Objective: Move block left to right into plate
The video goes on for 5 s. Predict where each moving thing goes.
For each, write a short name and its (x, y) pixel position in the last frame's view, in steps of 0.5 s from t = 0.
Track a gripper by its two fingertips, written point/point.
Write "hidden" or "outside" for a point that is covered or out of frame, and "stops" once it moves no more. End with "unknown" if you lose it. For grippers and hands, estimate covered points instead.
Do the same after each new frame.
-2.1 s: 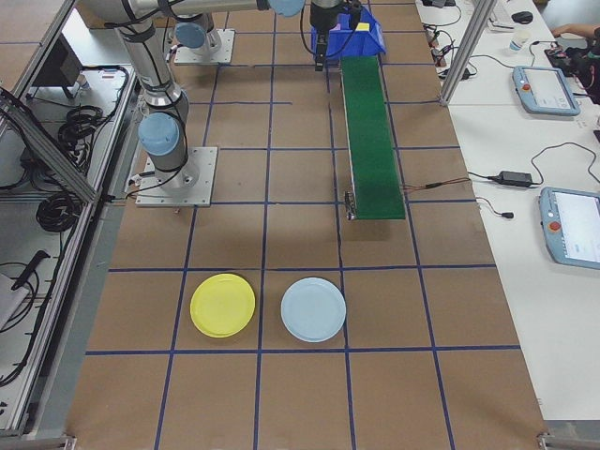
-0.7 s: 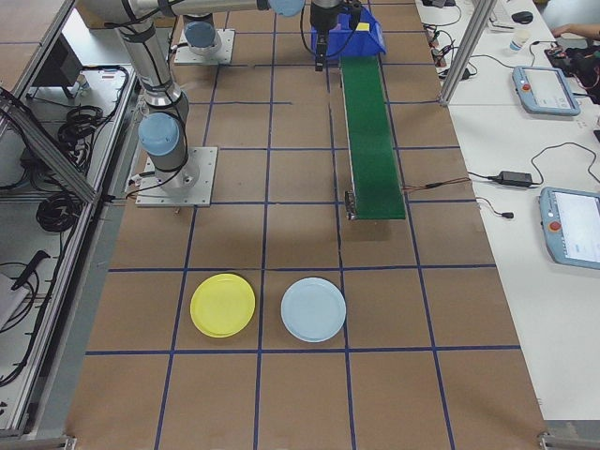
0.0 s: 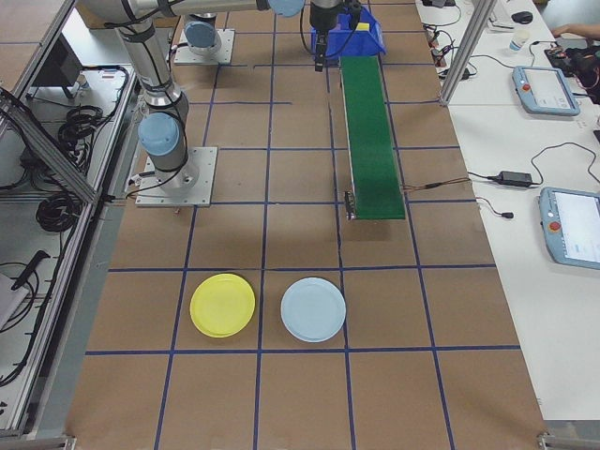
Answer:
robot's left gripper: (349, 8)/(354, 19) (348, 14)/(353, 24) (349, 14)/(353, 24) (348, 15)/(353, 25) (346, 18)/(350, 28) (343, 24)/(345, 34) (342, 27)/(343, 37) (339, 36)/(339, 39) (347, 22)/(347, 25) outside (366, 24)/(367, 27)

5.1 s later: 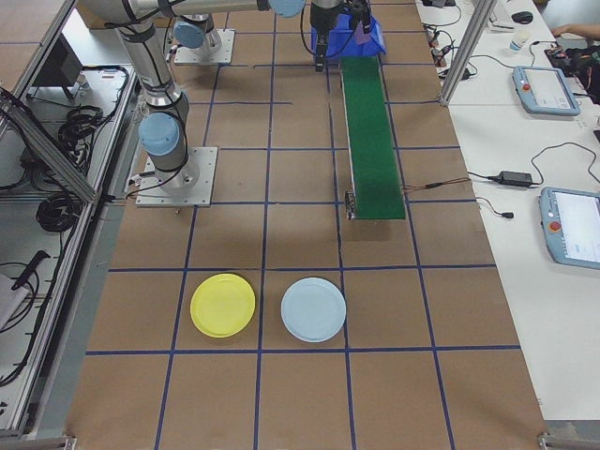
purple block: (362, 34) (361, 52) (362, 60) (363, 68) (364, 75) (365, 81) (366, 87) (367, 90) hidden hidden hidden
yellow block: hidden hidden hidden hidden (363, 28) hidden hidden hidden (363, 28) (364, 26) (369, 14)
robot's left gripper: (367, 31)/(368, 34) (364, 47)/(369, 56) (364, 45)/(370, 54) (373, 21)/(376, 32) (374, 9)/(375, 21) (370, 18)/(370, 30) (369, 23)/(367, 35) (369, 23)/(367, 35) (367, 33)/(366, 38) (369, 28)/(369, 32) (376, 5)/(376, 9)
robot's right gripper: (321, 52)/(319, 71) (321, 52)/(319, 71) (321, 53)/(319, 72) (321, 54)/(319, 73) (323, 54)/(321, 73) (344, 57)/(342, 76) (367, 86)/(367, 107) (379, 134)/(382, 158) (378, 153)/(382, 178) stops

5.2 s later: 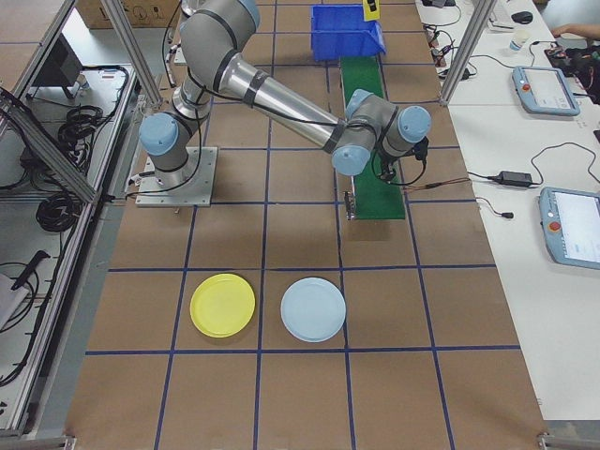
purple block: hidden hidden hidden hidden hidden hidden (373, 151) (374, 157) (375, 162) (374, 175) (371, 195)
yellow block: (371, 9) (366, 29) (366, 41) (366, 51) (366, 59) (367, 64) (368, 69) (368, 74) (369, 79) (370, 84) (371, 89)
robot's left gripper: (376, 7)/(376, 11) (370, 32)/(371, 35) (369, 49)/(370, 53) (369, 46)/(371, 57) (368, 36)/(371, 48) outside/(349, 8) outside outside stops
robot's right gripper: (378, 150)/(381, 175) (377, 150)/(382, 175) (377, 149)/(382, 175) (378, 149)/(382, 175) (378, 149)/(382, 174) (378, 148)/(383, 174) (378, 146)/(383, 171) (377, 143)/(382, 167) (374, 150)/(378, 170) (372, 172)/(373, 175) (376, 187)/(377, 190)

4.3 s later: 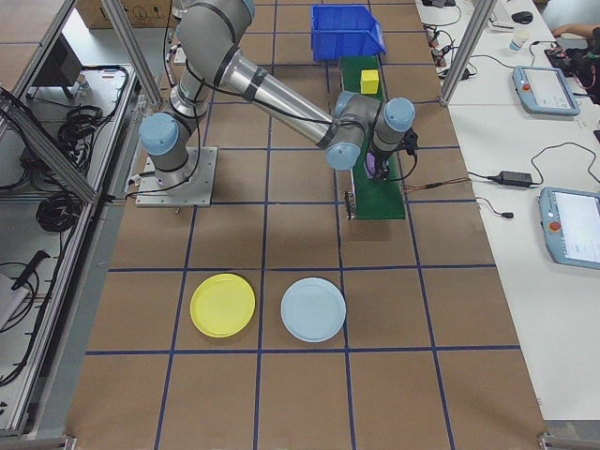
purple block: (375, 165) (372, 185) (370, 205) (354, 236) (328, 277) (310, 305) stops
yellow block: (369, 82) (370, 86) (371, 91) (372, 98) (373, 105) (374, 110) hidden hidden hidden hidden (379, 147)
robot's right gripper: (372, 164)/(374, 173) (376, 175)/(376, 178) (364, 216)/(365, 220) (318, 284)/(319, 294) (310, 289)/(310, 321) (314, 276)/(315, 308) (348, 224)/(353, 253) (369, 178)/(373, 204) (374, 157)/(377, 182) (375, 151)/(377, 176) (376, 145)/(379, 170)

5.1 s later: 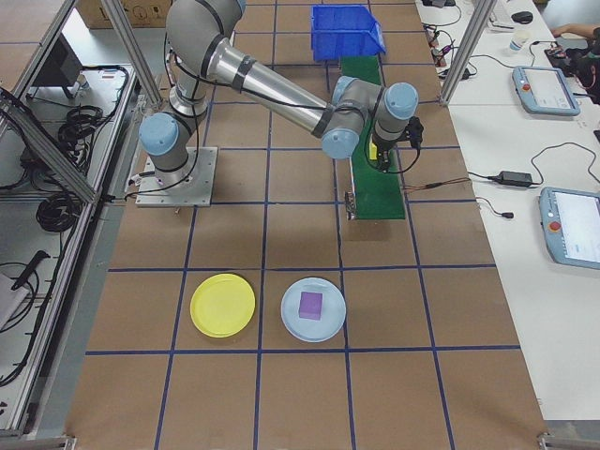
yellow block: (379, 147) (380, 154) (381, 160) (382, 167) (353, 196) (323, 226) (262, 273) (223, 301) (216, 302) stops
robot's right gripper: (376, 144)/(379, 169) (379, 140)/(382, 163) (384, 150)/(386, 168) (382, 170)/(382, 176) (373, 176)/(373, 181) (323, 228)/(323, 235) (243, 289)/(242, 298) (212, 289)/(207, 320) (217, 287)/(213, 320) (232, 276)/(231, 309) (273, 206)/(277, 238)

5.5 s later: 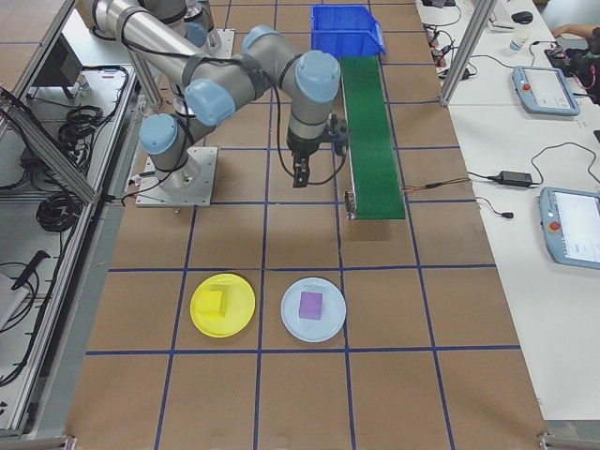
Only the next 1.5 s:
robot's right gripper: (308, 130)/(308, 155) (319, 75)/(316, 94) (326, 61)/(324, 79) (326, 56)/(323, 75)

